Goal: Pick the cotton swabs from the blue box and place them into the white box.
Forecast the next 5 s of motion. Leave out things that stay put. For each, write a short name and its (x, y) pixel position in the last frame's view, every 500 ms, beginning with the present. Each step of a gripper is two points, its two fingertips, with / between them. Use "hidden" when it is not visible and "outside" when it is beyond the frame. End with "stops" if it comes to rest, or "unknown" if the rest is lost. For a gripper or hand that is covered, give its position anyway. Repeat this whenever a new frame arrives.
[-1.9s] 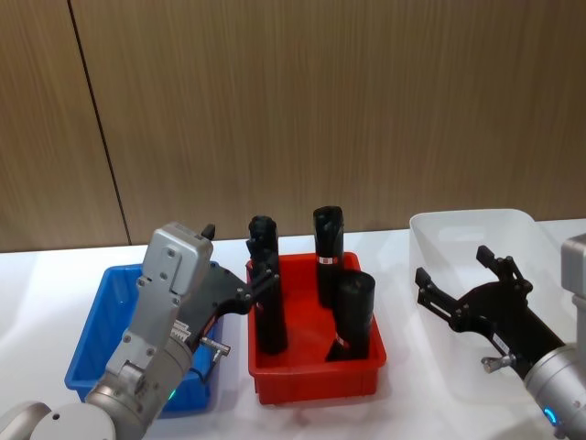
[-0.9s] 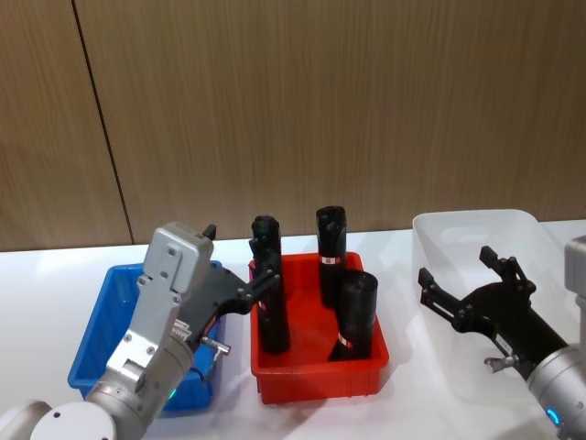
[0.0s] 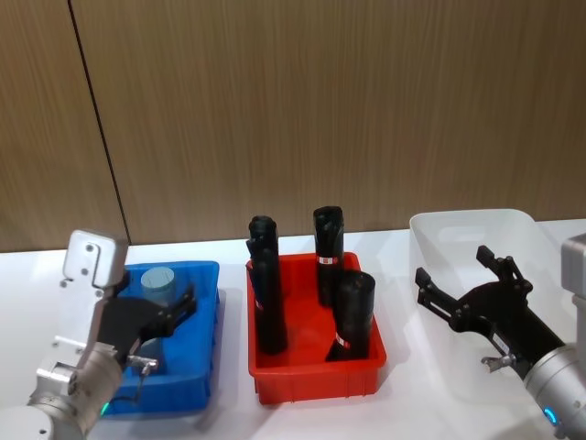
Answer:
cotton swab jar with blue lid: (146, 348) (146, 348) (146, 348) (146, 348) (146, 348) (146, 348) (146, 348) (152, 315) (164, 284) (196, 258) (221, 263)
robot's left gripper: (129, 280)/(188, 293) (102, 313)/(161, 318) (94, 331)/(151, 332) (109, 334)/(163, 335) (117, 341)/(169, 342) (116, 348)/(167, 349) (125, 345)/(160, 345) (126, 319)/(161, 322) (141, 274)/(177, 283) (170, 244)/(204, 260) (206, 238)/(237, 260)

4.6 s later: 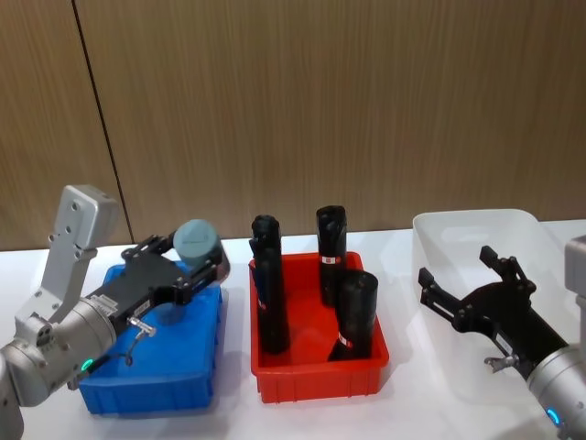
cotton swab jar with blue lid: (202, 253) (225, 265) (248, 277) (266, 287) stops
robot's left gripper: (177, 241)/(211, 258) (214, 239)/(243, 263) (246, 259)/(269, 285) (248, 268)/(271, 292) stops
robot's right gripper: (421, 271)/(480, 249) (421, 271)/(480, 249) (421, 271)/(480, 249) (421, 271)/(480, 249) (414, 275)/(471, 251) (392, 290)/(443, 258) (360, 310)/(402, 269) (327, 332)/(362, 284) (310, 335)/(344, 285) (297, 335)/(329, 284) (278, 334)/(311, 282)

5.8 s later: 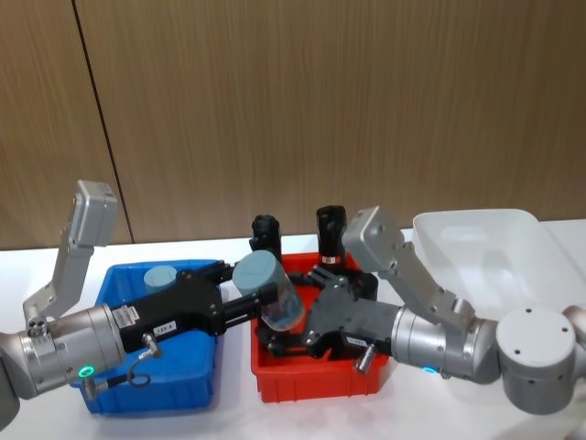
cotton swab jar with blue lid: (268, 291) (266, 291) (263, 291) (256, 295) (281, 279) (305, 263) (360, 252) (415, 241) (471, 230) (491, 268) (511, 305)
robot's right gripper: (255, 330)/(287, 276) (248, 326)/(279, 270) (245, 329)/(272, 277) (247, 326)/(267, 288) (250, 324)/(269, 286) (290, 292)/(312, 258) (369, 236)/(395, 207) (427, 224)/(455, 201) (454, 249)/(482, 230) (461, 265)/(499, 241) (461, 269)/(505, 243)

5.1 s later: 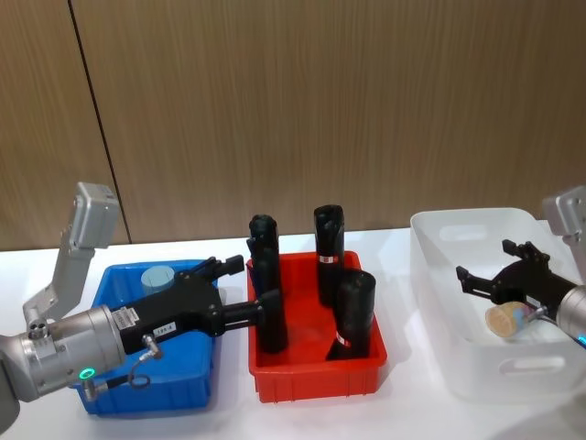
robot's left gripper: (241, 267)/(275, 301) (240, 266)/(281, 299) (235, 260)/(282, 292) (227, 250)/(280, 281) (216, 239)/(274, 267) (212, 234)/(271, 261) stops
robot's right gripper: (460, 269)/(503, 243) (442, 272)/(489, 246) (427, 273)/(479, 249) (421, 271)/(479, 249) (421, 271)/(480, 249) (421, 271)/(480, 249) (419, 273)/(477, 252) (403, 299)/(456, 274) (380, 311)/(428, 284) (353, 317)/(397, 289) (339, 310)/(382, 284)

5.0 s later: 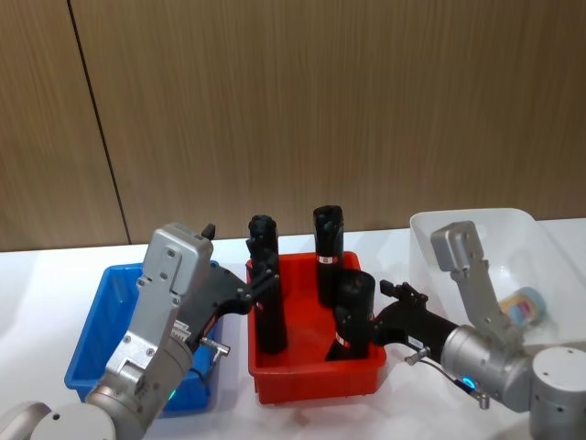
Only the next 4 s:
black garbage bag roll: (353, 317) (356, 313) (359, 309) (360, 288) (375, 250) (409, 214) (432, 230) (456, 245) (475, 258)
robot's right gripper: (339, 310)/(382, 284) (335, 302)/(372, 281) (341, 295)/(362, 282) (342, 276)/(362, 265) (354, 229)/(375, 218) (401, 185)/(424, 175) (457, 172)/(481, 164) (465, 196)/(488, 189) (454, 212)/(489, 203)

